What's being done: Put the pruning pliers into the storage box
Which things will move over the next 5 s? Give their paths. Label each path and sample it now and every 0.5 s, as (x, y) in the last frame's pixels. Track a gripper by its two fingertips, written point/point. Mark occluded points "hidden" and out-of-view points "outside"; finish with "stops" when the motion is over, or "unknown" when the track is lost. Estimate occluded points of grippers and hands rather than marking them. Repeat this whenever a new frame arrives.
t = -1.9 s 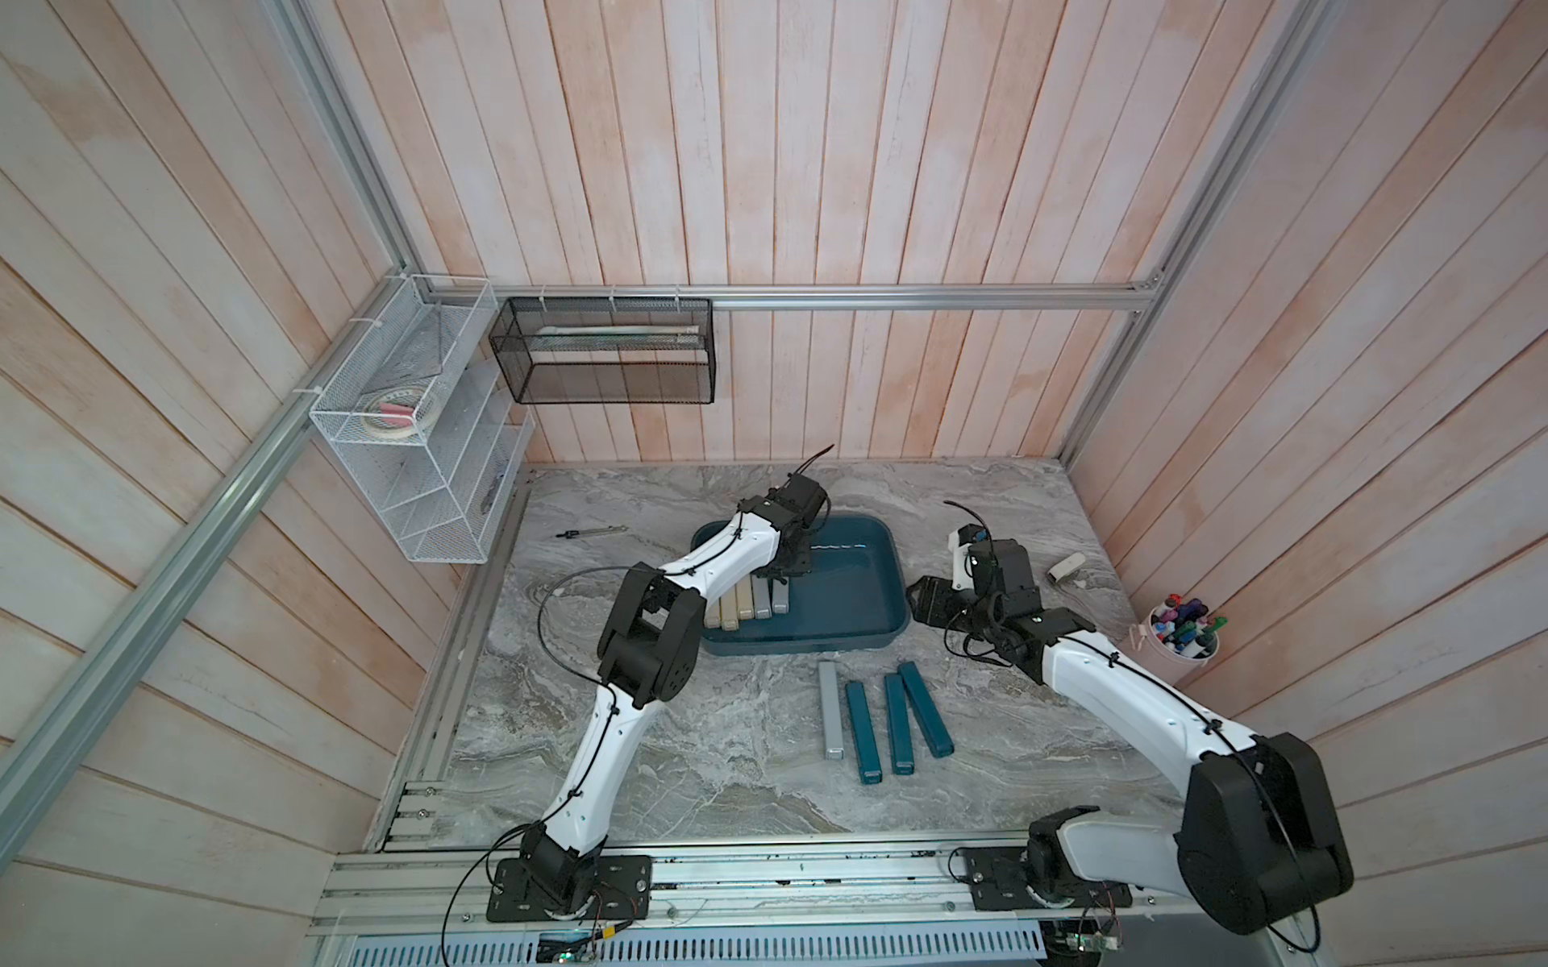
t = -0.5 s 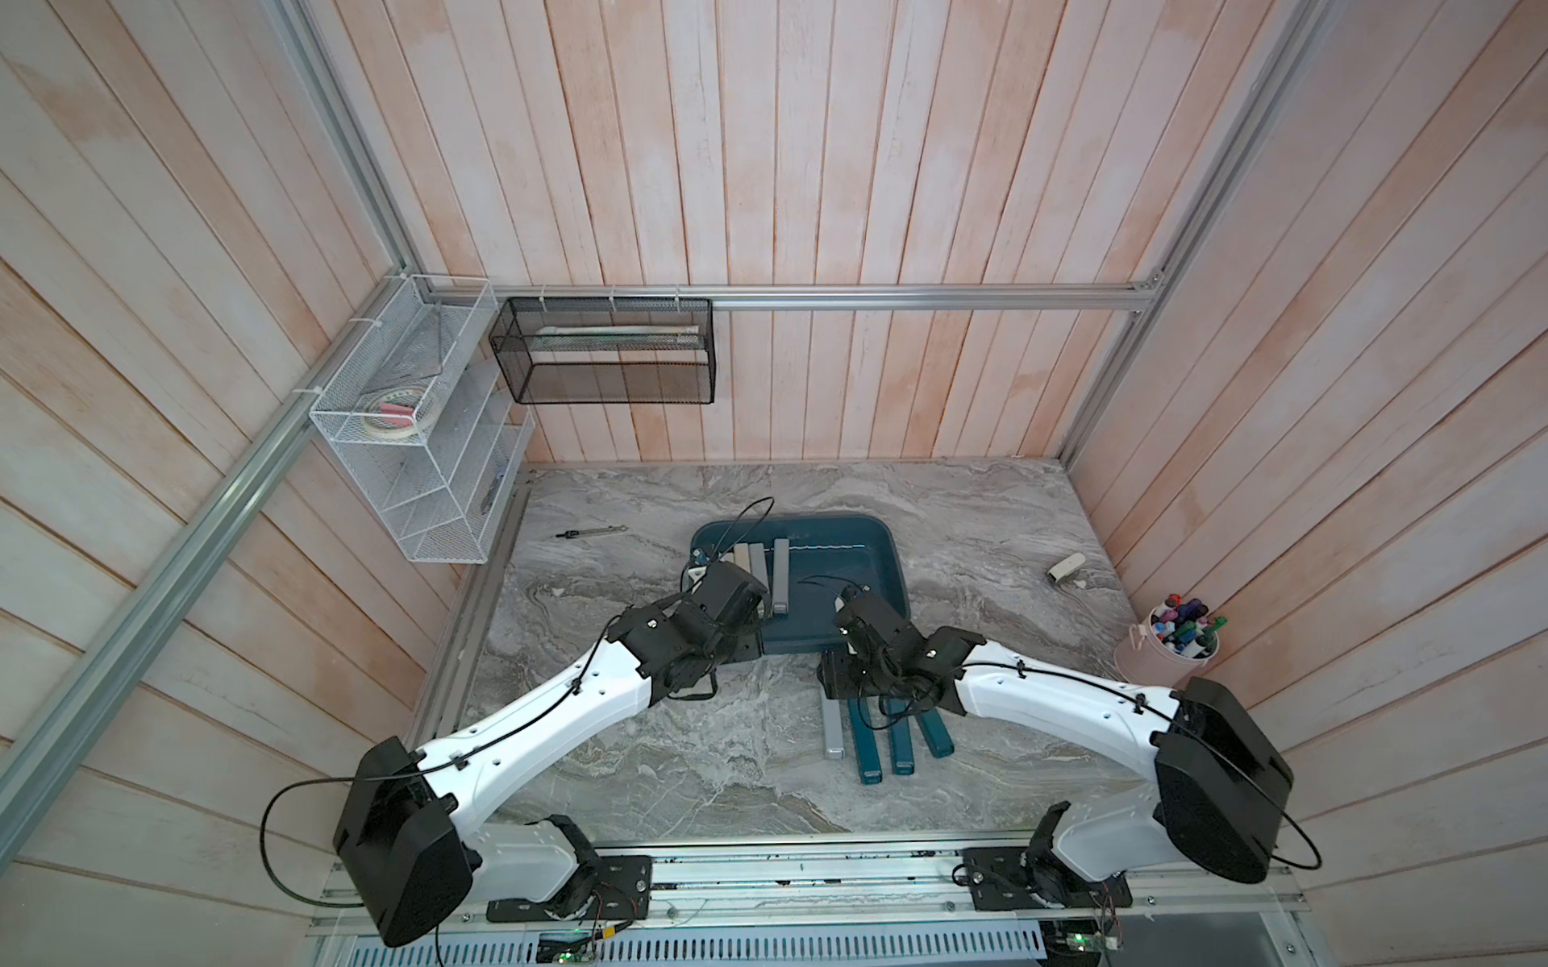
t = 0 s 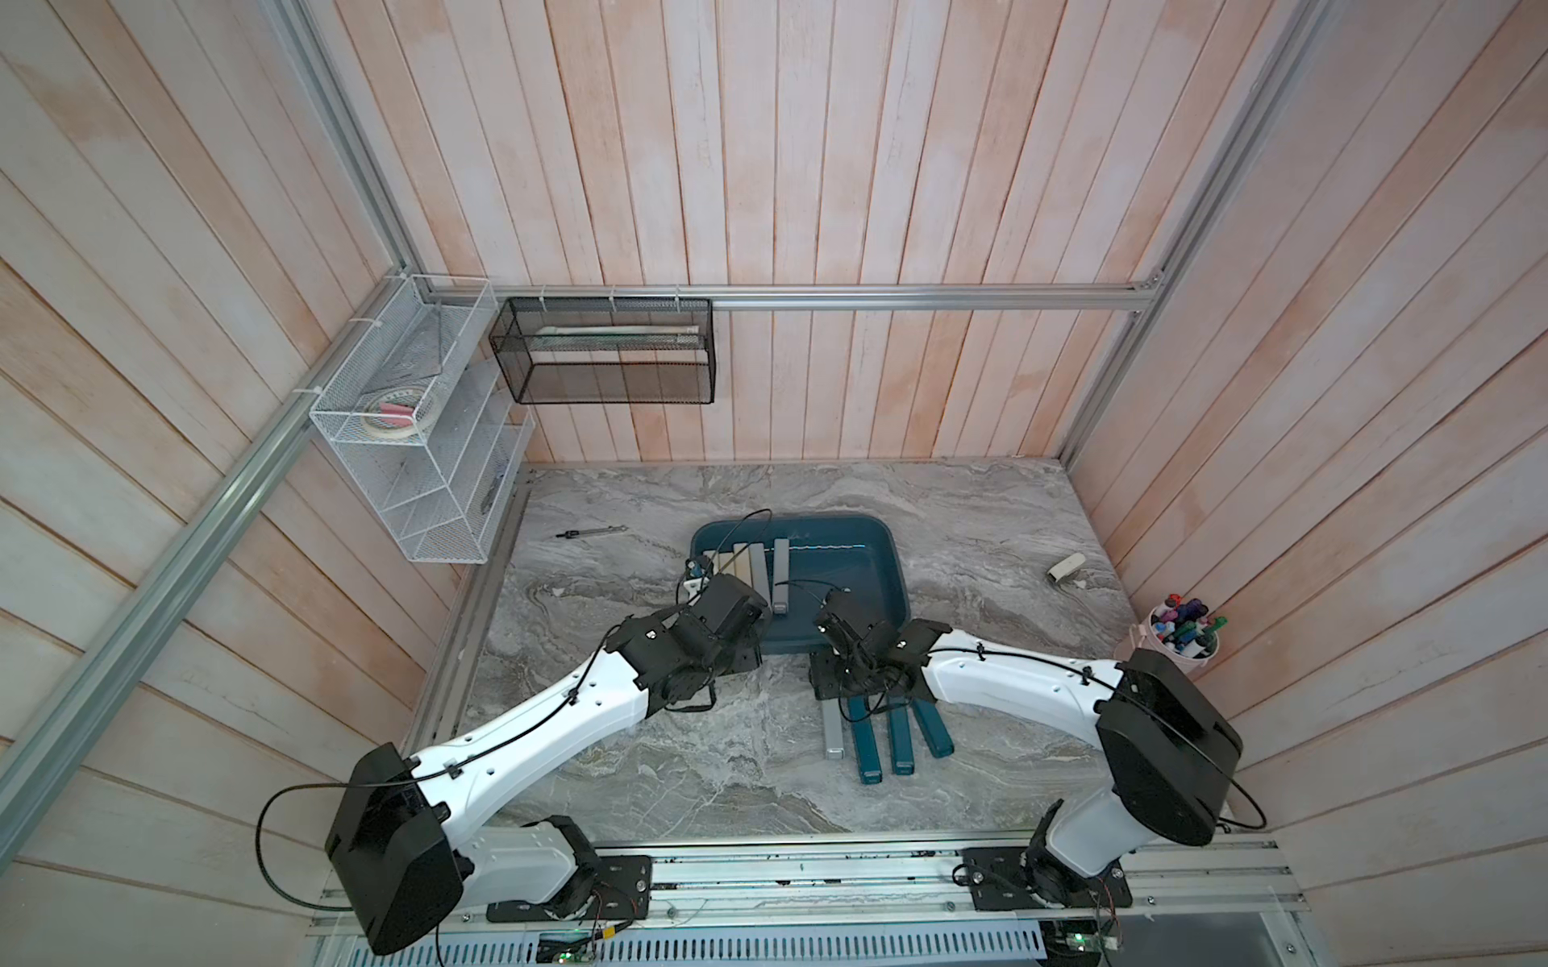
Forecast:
grey pruning pliers: (830, 708) (830, 708) (830, 706) (834, 668) (838, 630) (839, 595) (826, 572) (808, 569) (798, 571) stops
robot's left gripper: (712, 643)/(751, 636) (707, 638)/(747, 631) (697, 632)/(737, 625) (687, 625)/(727, 617) (675, 620)/(716, 611) (670, 623)/(711, 613) (666, 626)/(706, 616) stops
robot's right gripper: (811, 677)/(845, 672) (807, 680)/(839, 674) (806, 680)/(832, 675) (813, 685)/(828, 682) (799, 649)/(814, 646) (821, 567)/(835, 566) (807, 547)/(821, 547) (792, 546)/(805, 547) (781, 547)/(795, 548) (776, 538)/(796, 540) (795, 510)/(819, 510)

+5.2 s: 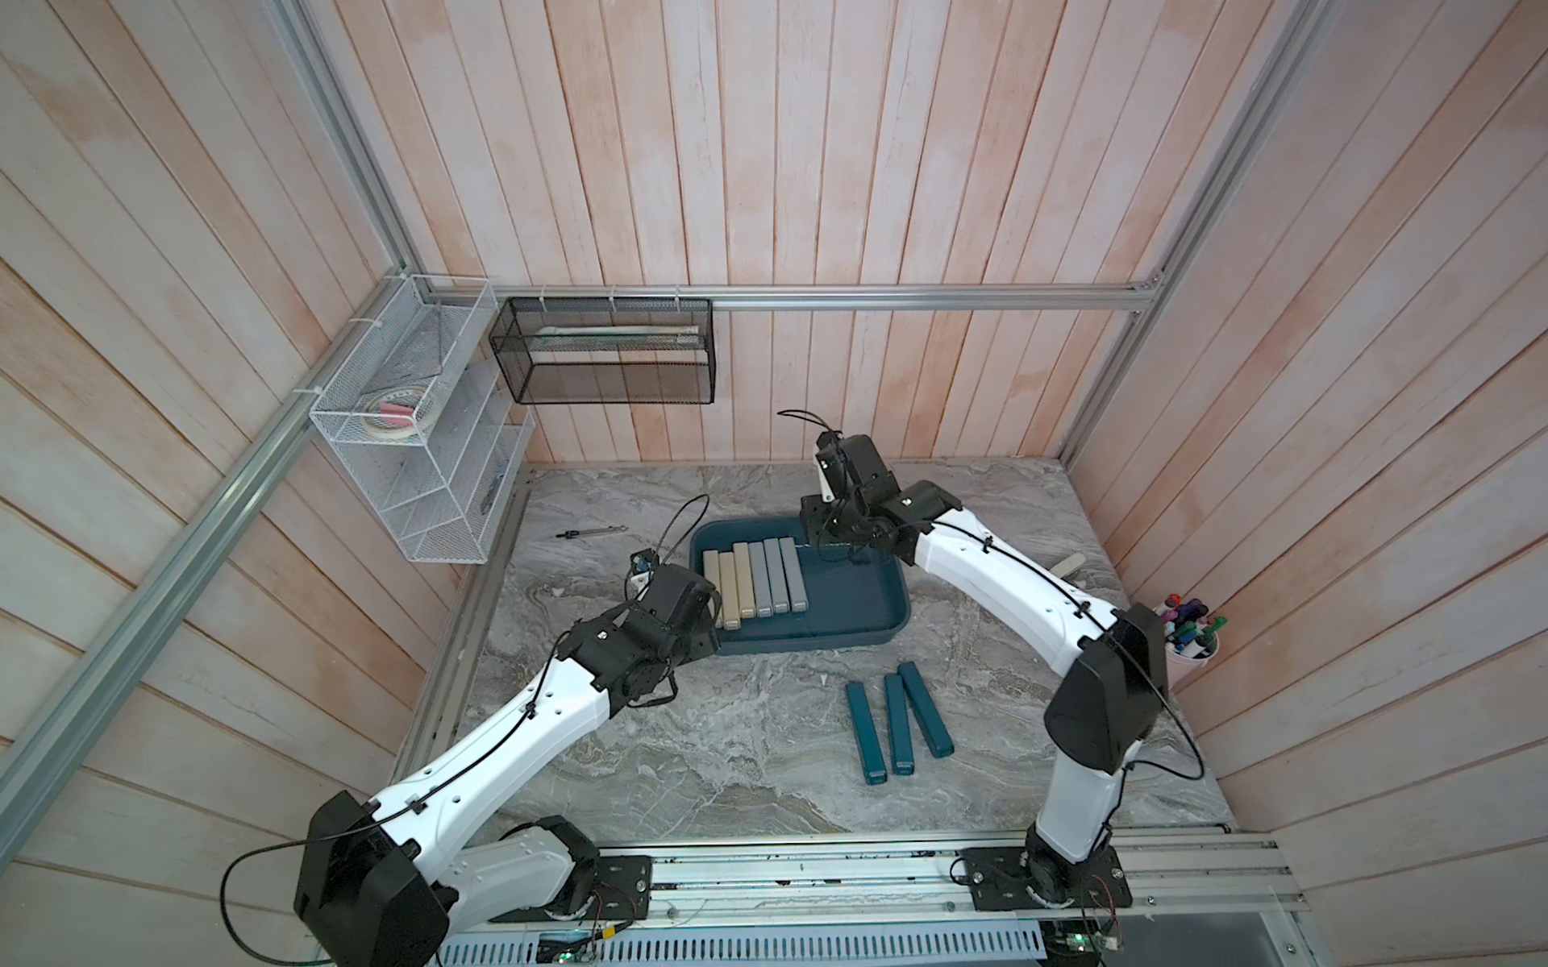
teal pruning pliers: (863, 730) (863, 730) (863, 730) (863, 730) (863, 730) (862, 727) (859, 691) (856, 635) (856, 590) (831, 563) (825, 556)
robot's right gripper: (800, 519)/(829, 515) (858, 646)/(893, 639) (840, 696)/(872, 687) (834, 709)/(866, 699) (838, 718)/(870, 709) (848, 719)/(863, 715) (825, 678)/(840, 674) (835, 619)/(850, 616) (836, 579)/(850, 577) (815, 548)/(829, 547) (808, 544)/(822, 543)

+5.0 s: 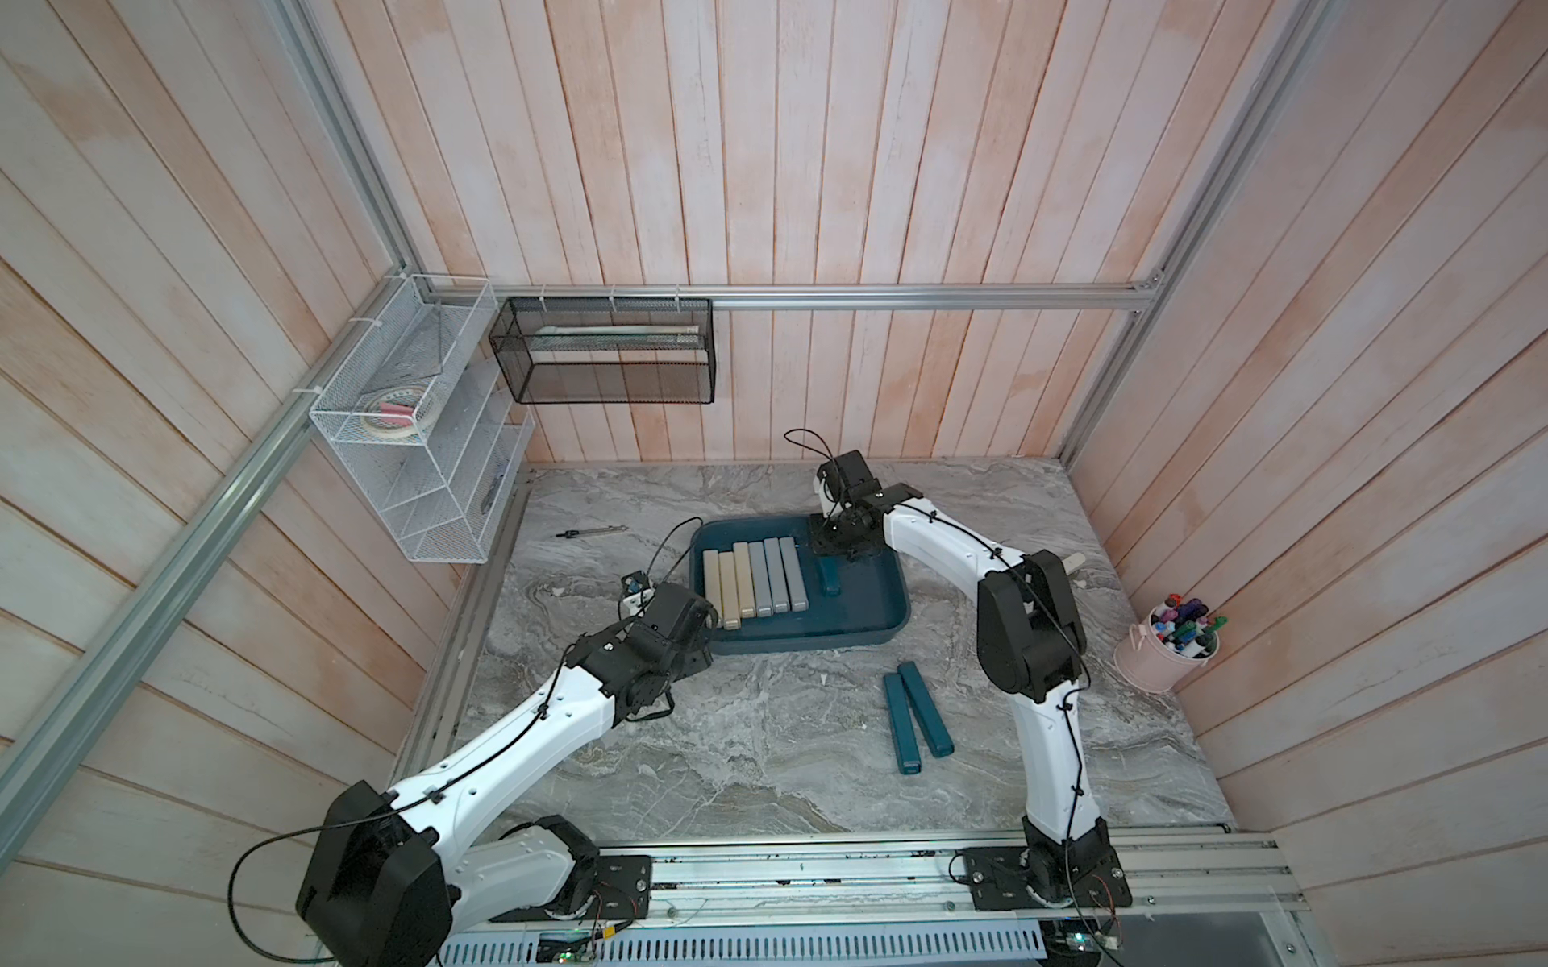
robot's right gripper: (808, 544)/(822, 543) (803, 551)/(816, 550) (795, 553)/(808, 553) (791, 548)/(810, 547) (794, 538)/(815, 537) (796, 522)/(819, 520) (807, 536)/(830, 534) (821, 553)/(845, 550) (852, 576)/(878, 574) (906, 664)/(934, 662) (905, 695)/(935, 694)

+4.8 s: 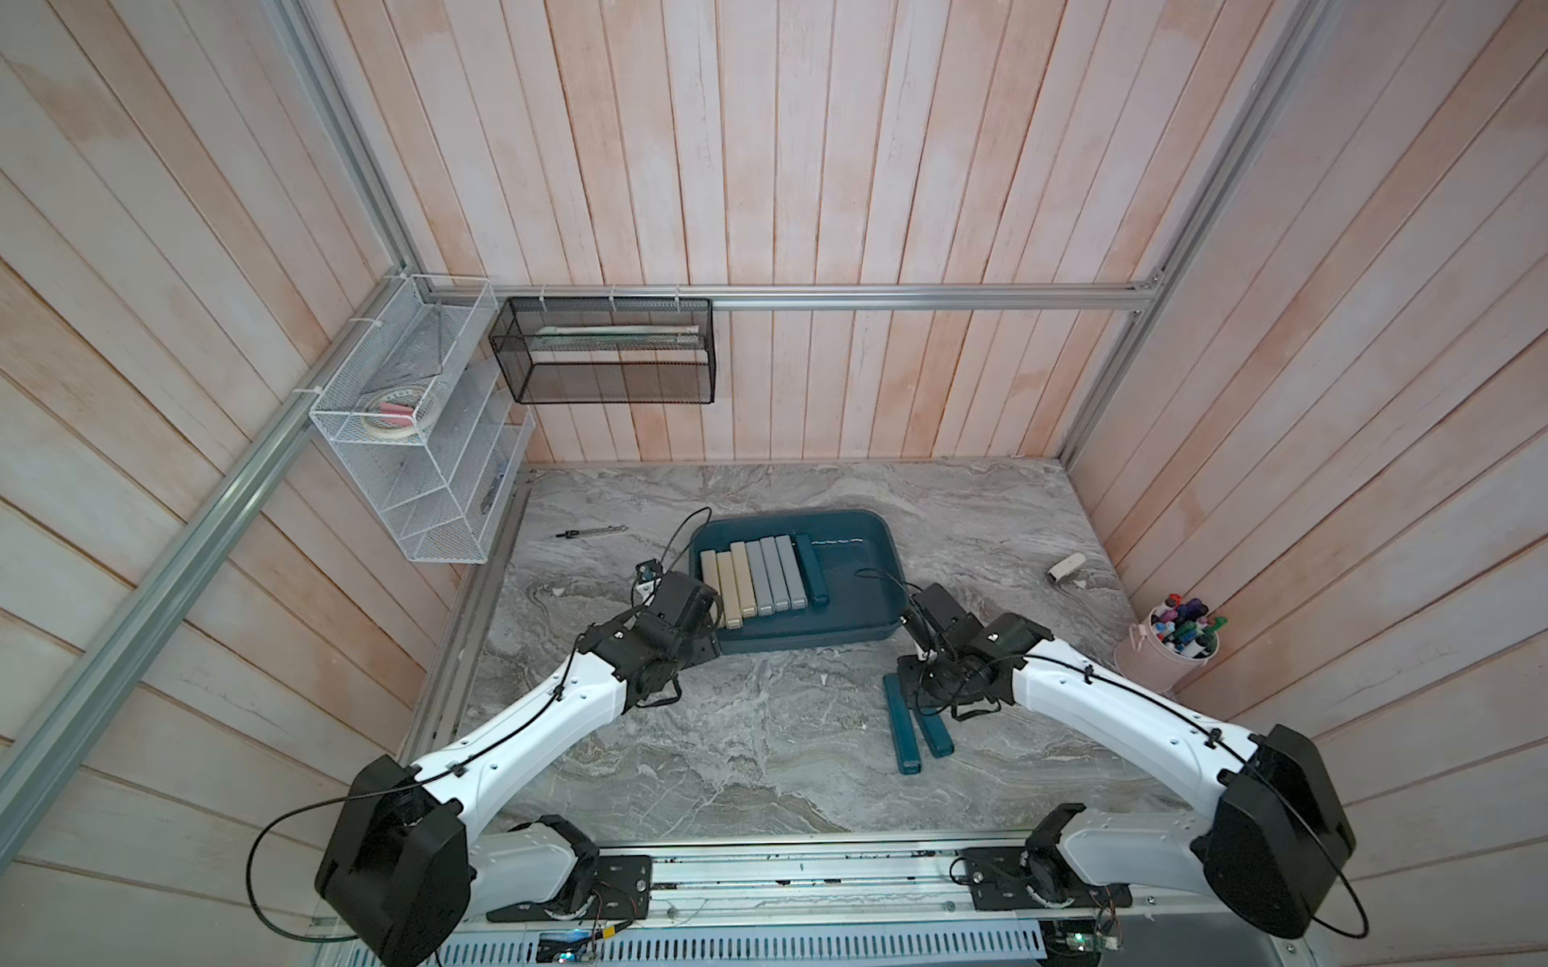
teal pruning pliers: (900, 723) (900, 723) (900, 723) (900, 723) (900, 723) (886, 703) (867, 573) (850, 540) (843, 552) (834, 558) (825, 560)
robot's right gripper: (903, 690)/(932, 687) (905, 698)/(934, 699) (885, 710)/(911, 709) (889, 723)/(915, 723) (885, 720)/(906, 720) (878, 709)/(895, 709) (852, 568)/(868, 568) (835, 530)/(850, 528) (829, 548)/(843, 546) (822, 556)/(836, 554) (812, 559)/(824, 558)

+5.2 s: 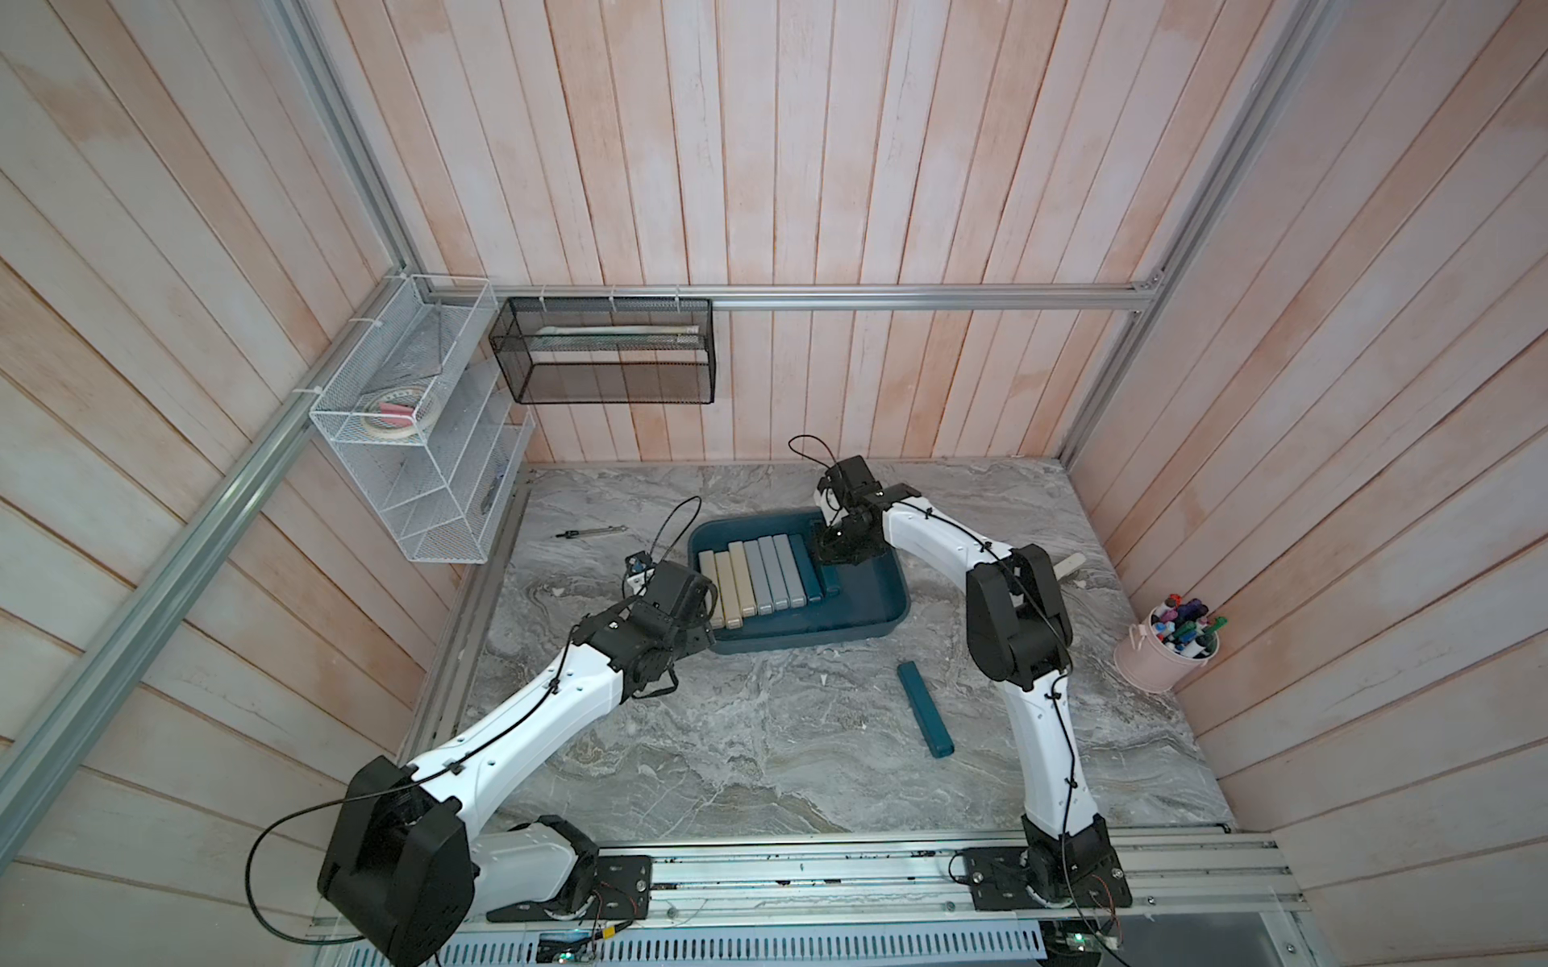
teal pruning pliers: (924, 708) (924, 708) (924, 708) (924, 708) (923, 708) (920, 708) (909, 675) (890, 613) (873, 580) (857, 554) (850, 555)
robot's right gripper: (809, 557)/(822, 556) (805, 550)/(822, 549) (820, 526)/(841, 525) (884, 621)/(917, 619) (906, 704)/(941, 705) (903, 703)/(921, 704) (901, 697)/(918, 697) (873, 564)/(890, 563) (849, 540)/(864, 537) (844, 553)/(858, 549) (832, 549)/(846, 546)

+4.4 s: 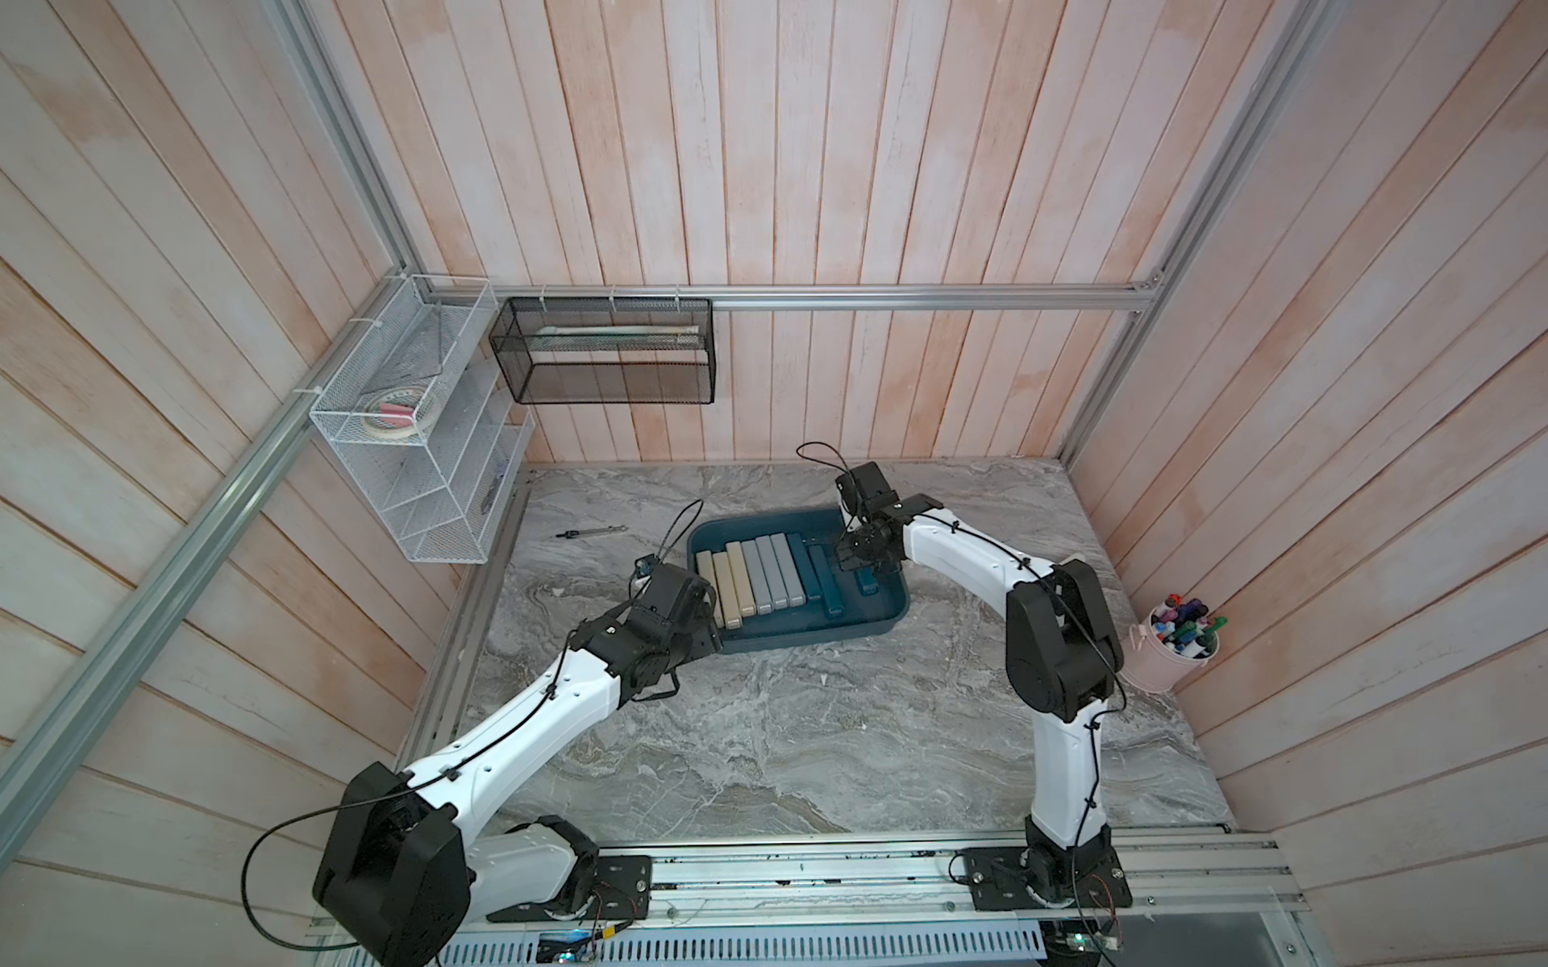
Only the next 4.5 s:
robot's left gripper: (669, 640)/(711, 626) (671, 640)/(713, 627) (673, 640)/(714, 627) (673, 640)/(714, 626) (673, 639)/(714, 625) (662, 619)/(720, 599) (610, 581)/(667, 570) (566, 586)/(624, 581) stops
robot's right gripper: (845, 553)/(859, 549) (834, 547)/(848, 544) (824, 550)/(837, 547) (818, 548)/(834, 544) (815, 529)/(834, 525) (834, 508)/(863, 503) (936, 559)/(997, 564) (996, 556)/(1054, 572) (993, 582)/(1051, 592) (984, 587)/(1043, 592)

